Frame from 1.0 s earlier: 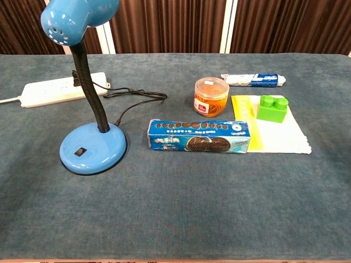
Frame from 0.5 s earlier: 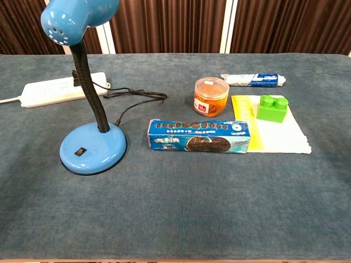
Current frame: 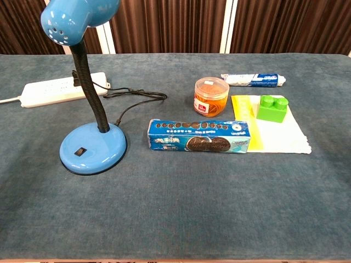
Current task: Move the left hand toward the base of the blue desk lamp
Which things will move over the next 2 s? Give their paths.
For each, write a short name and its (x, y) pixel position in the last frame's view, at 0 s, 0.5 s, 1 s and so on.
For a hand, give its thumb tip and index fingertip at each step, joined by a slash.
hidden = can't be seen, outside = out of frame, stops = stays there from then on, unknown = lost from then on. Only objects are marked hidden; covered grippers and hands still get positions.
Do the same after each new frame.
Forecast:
left hand: outside outside (35, 163)/(69, 128) (48, 174)/(80, 141) (50, 181)/(84, 148)

